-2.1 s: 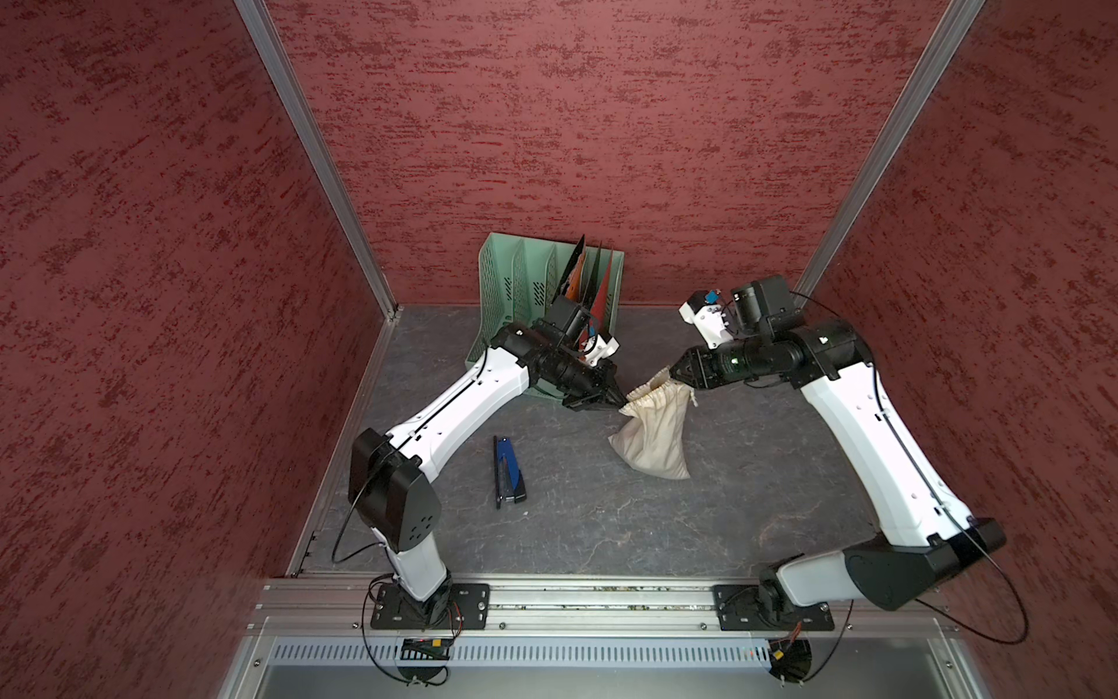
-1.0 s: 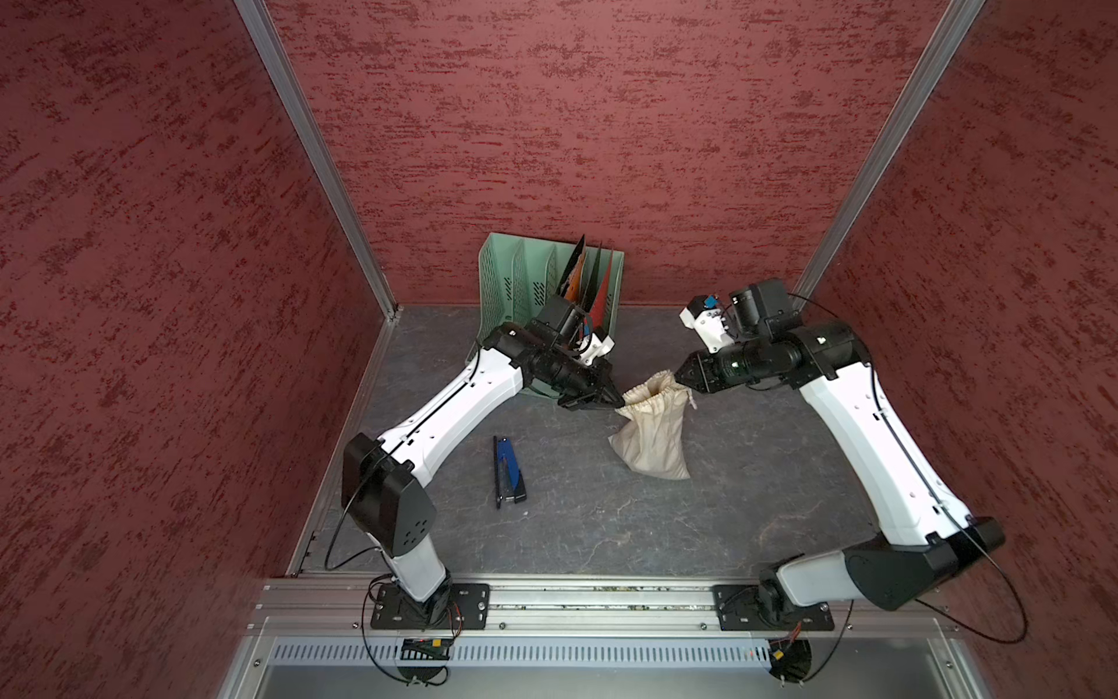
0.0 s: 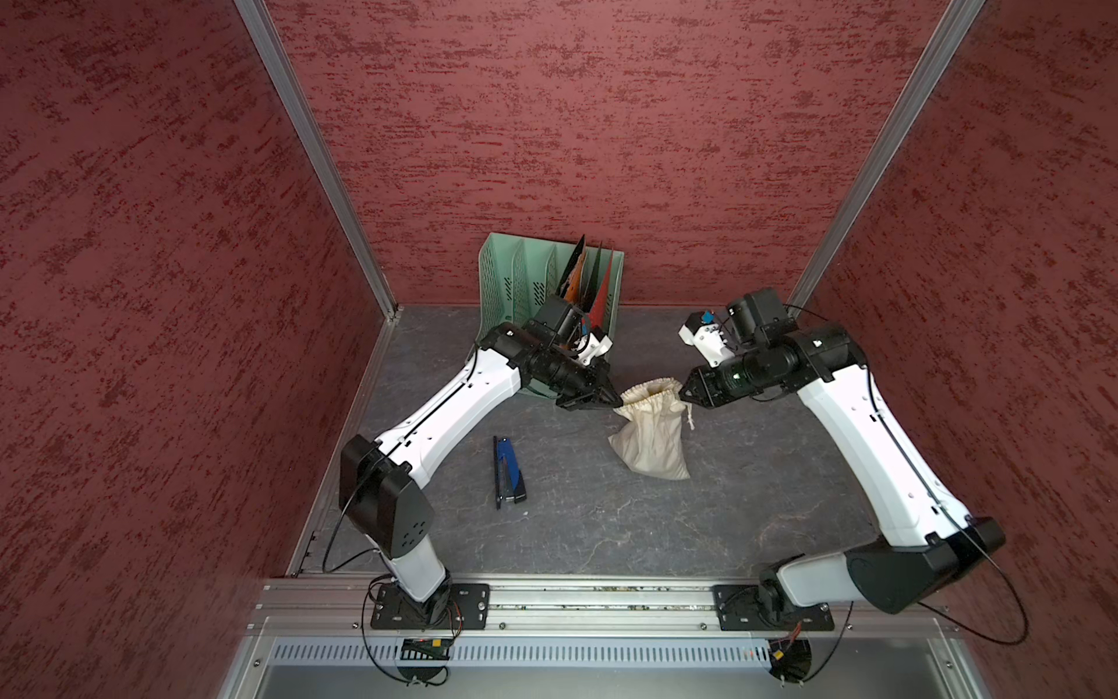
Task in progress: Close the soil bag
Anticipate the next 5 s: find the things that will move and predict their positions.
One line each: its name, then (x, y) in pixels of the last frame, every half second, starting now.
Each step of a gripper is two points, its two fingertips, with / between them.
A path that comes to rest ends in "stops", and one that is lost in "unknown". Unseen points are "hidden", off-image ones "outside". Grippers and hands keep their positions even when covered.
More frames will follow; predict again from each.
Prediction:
beige cloth drawstring soil bag: (652, 428) (652, 428) (662, 423) (651, 406) (621, 416) (627, 420) stops
robot's left gripper: (620, 405)/(621, 405) (619, 406)/(620, 405) (621, 403)/(622, 402) (607, 391)/(608, 391) (602, 388)/(603, 387) (617, 396)/(618, 396) stops
robot's right gripper: (681, 396)/(690, 393) (685, 392)/(686, 391) (690, 371)/(692, 371) (671, 354)/(672, 354) (659, 378)/(660, 378) (675, 382)/(676, 382) (683, 392)/(688, 392) (701, 391)/(709, 391) (701, 385)/(715, 385) (687, 388)/(697, 392) (684, 390)/(690, 393)

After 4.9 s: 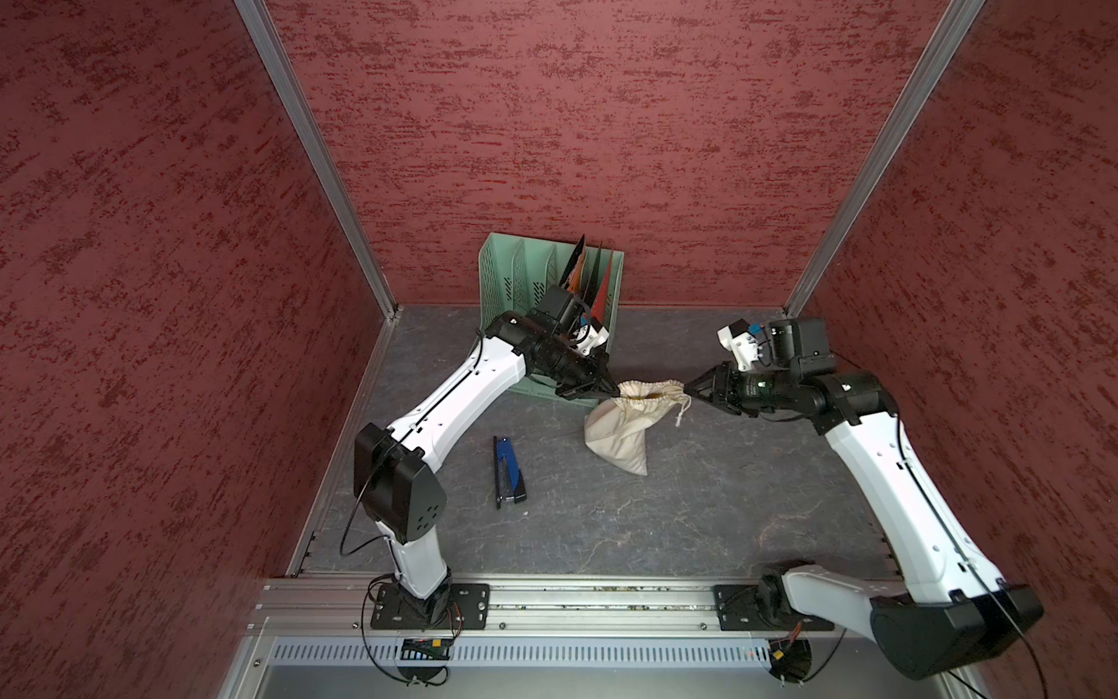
robot's right gripper: (685, 389)/(690, 392) (687, 393)/(691, 395) (696, 398)/(696, 398) (718, 407)/(719, 408) (694, 377)/(707, 383) (689, 383)/(698, 385) (686, 389)/(692, 391) (684, 396)/(689, 398) (688, 398)/(690, 399) (693, 405)/(694, 405) (716, 376)/(717, 376)

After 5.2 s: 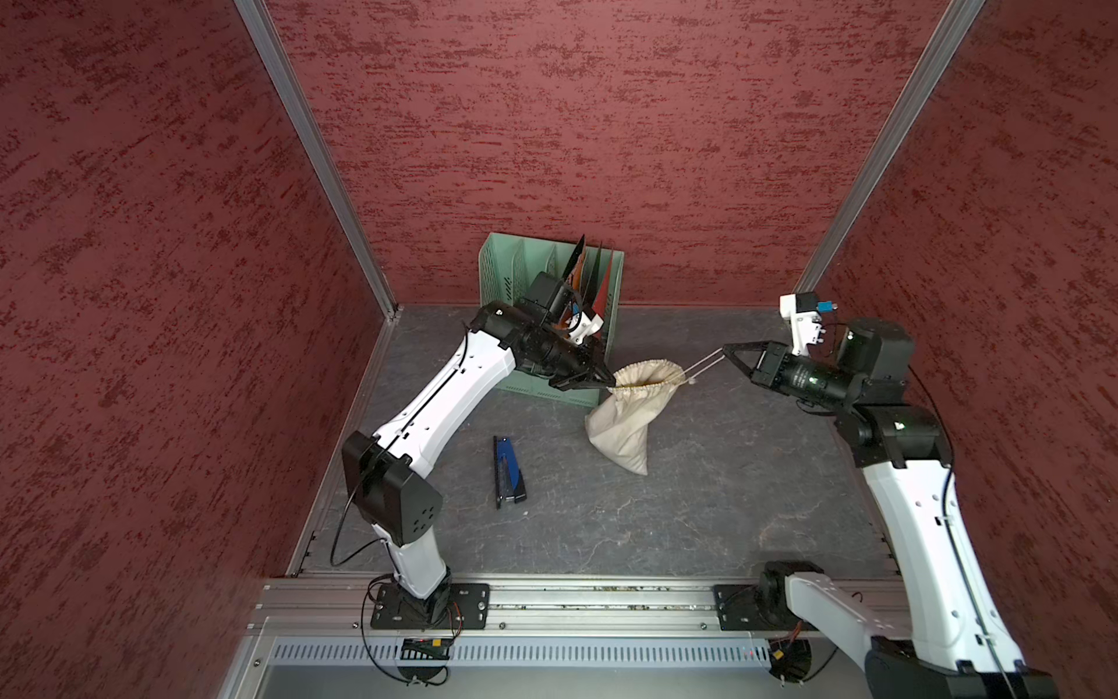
beige cloth drawstring soil bag: (631, 414) (631, 412) (631, 412) (632, 414) (632, 414) (630, 409) (620, 409) (603, 421) stops
robot's left gripper: (613, 384)/(614, 384) (612, 380)/(621, 376) (612, 358)/(635, 353) (612, 369)/(635, 369) (627, 366)/(641, 366) (635, 364)/(636, 364) (593, 365)/(594, 365) (582, 386)/(588, 383) (560, 366)/(597, 360) (602, 347)/(624, 371) (641, 357)/(653, 386)
robot's right gripper: (724, 349)/(724, 349) (720, 351)/(721, 351) (711, 351)/(712, 351) (713, 353)/(713, 353) (713, 355)/(713, 355) (715, 354)/(715, 354) (706, 321)/(706, 321) (666, 321)/(666, 321) stops

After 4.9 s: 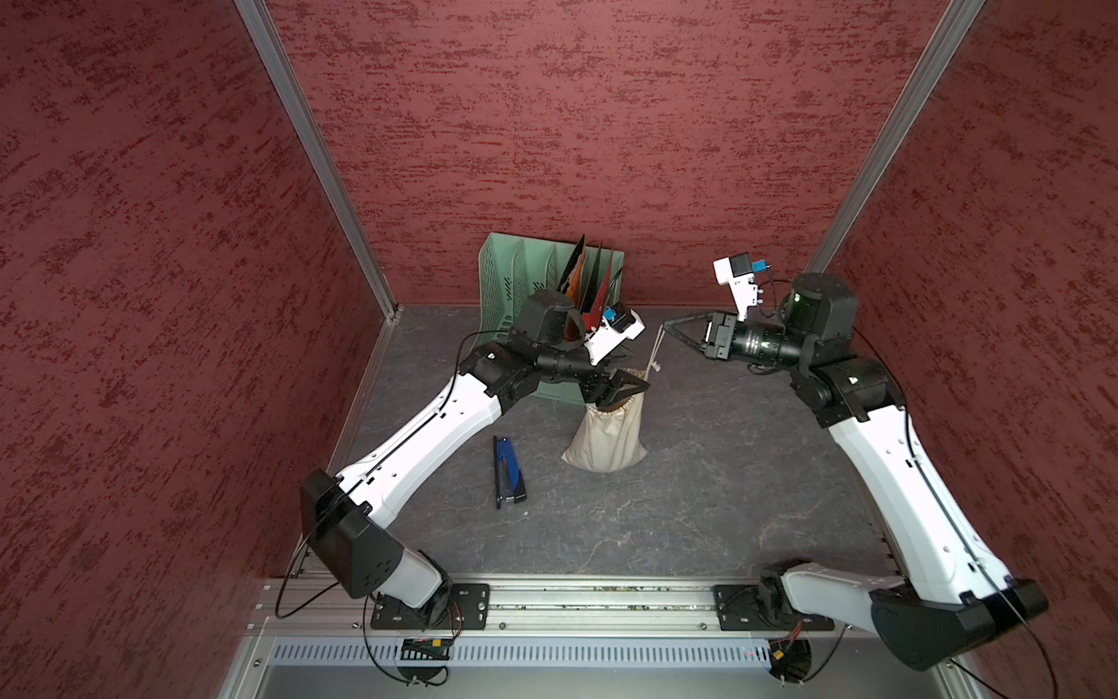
robot's left gripper: (634, 358)/(647, 386) (663, 356)/(670, 375) (663, 365)/(665, 371) (649, 373)/(649, 375) stops
robot's right gripper: (664, 325)/(665, 325) (669, 330)/(669, 330) (671, 334)/(672, 334) (684, 313)/(684, 313) (680, 356)/(687, 360) (650, 376)/(660, 386) (635, 381)/(645, 390) (646, 383)/(657, 392) (631, 389)/(638, 394) (640, 386)/(641, 386) (685, 371)/(686, 371)

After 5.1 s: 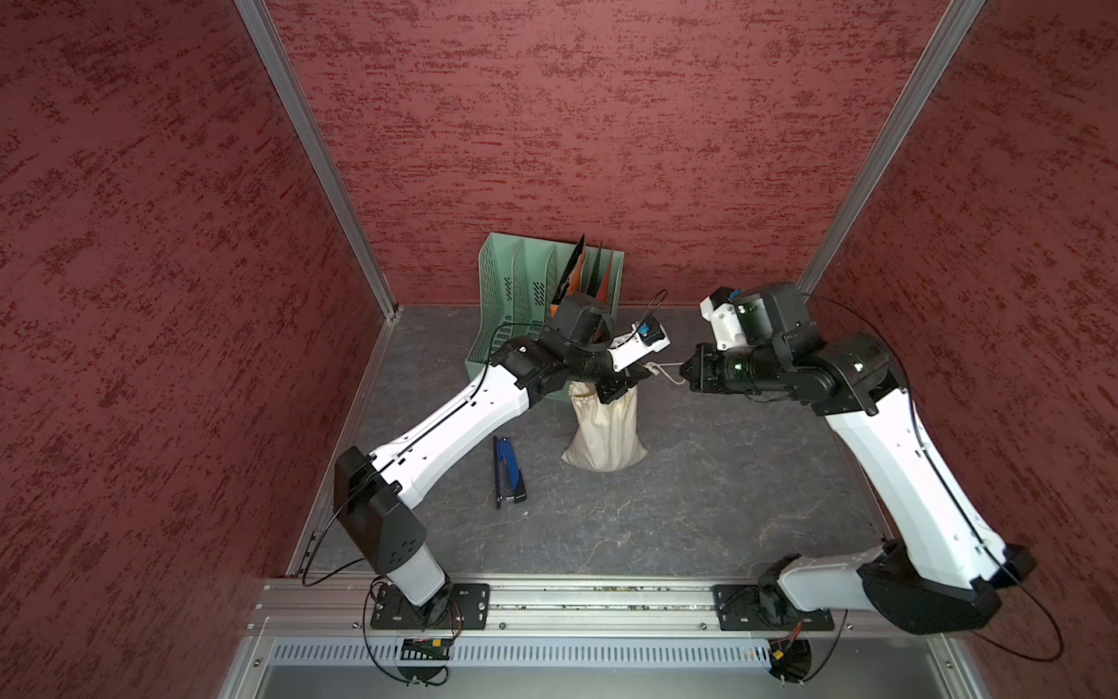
robot's left gripper: (647, 372)/(648, 374) (635, 372)/(637, 376) (622, 373)/(625, 379) (612, 370)/(618, 382) (628, 353)/(638, 375) (644, 359)/(652, 383) (657, 367)/(657, 367) (653, 369)/(653, 370) (638, 367)/(640, 372) (628, 371)/(629, 375) (617, 372)/(619, 378)
robot's right gripper: (684, 370)/(684, 370) (688, 340)/(689, 340) (677, 322)/(678, 322) (661, 317)/(662, 317) (655, 323)/(655, 323) (661, 326)/(662, 326) (667, 328)/(668, 328) (671, 330)/(671, 330) (671, 321)/(672, 321) (680, 322)/(680, 322) (682, 317)/(683, 317)

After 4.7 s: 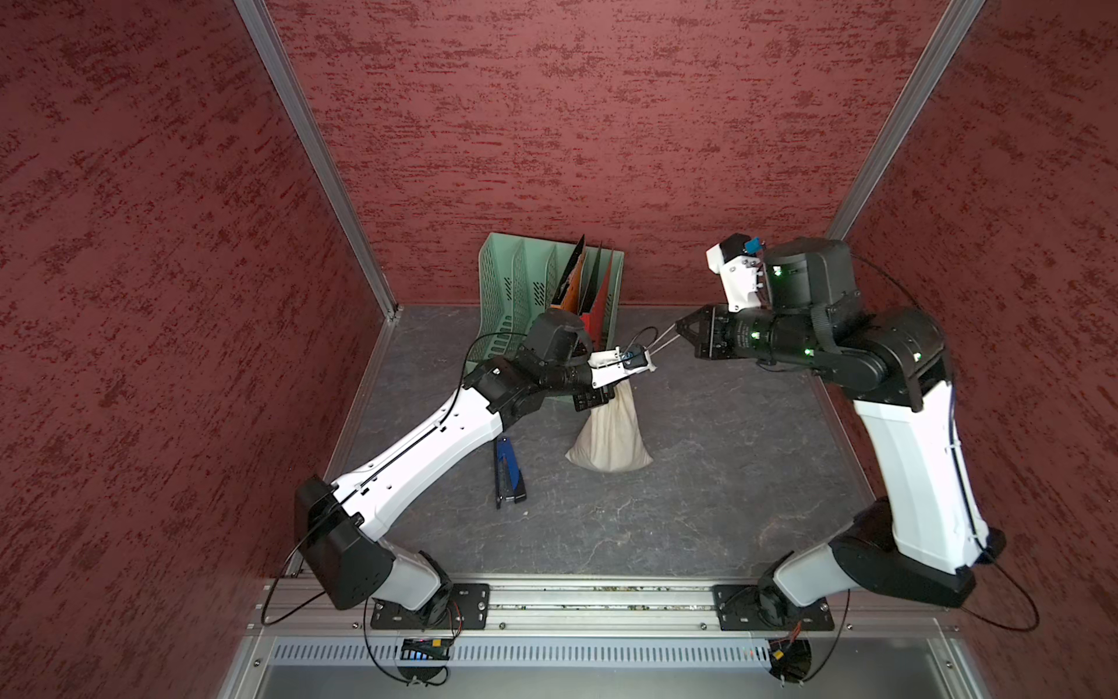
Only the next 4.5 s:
beige cloth drawstring soil bag: (610, 426) (610, 426) (608, 429) (601, 434) (605, 432) (615, 426) (624, 416) (629, 418) (656, 386) (657, 363)
robot's left gripper: (624, 374)/(624, 377) (612, 371)/(614, 378) (609, 376)/(610, 379) (610, 381)/(611, 384) (618, 381)/(620, 383) (629, 371)/(631, 373) (642, 357)/(644, 359) (658, 357)/(660, 359) (627, 324)/(661, 358) (509, 331)/(555, 341)
robot's right gripper: (681, 324)/(682, 324) (684, 314)/(685, 314) (705, 318)/(706, 318) (701, 362)/(702, 363) (689, 364)/(712, 365) (666, 377)/(686, 362) (641, 395)/(646, 374) (639, 386)/(639, 386) (667, 357)/(667, 357) (672, 322)/(673, 322)

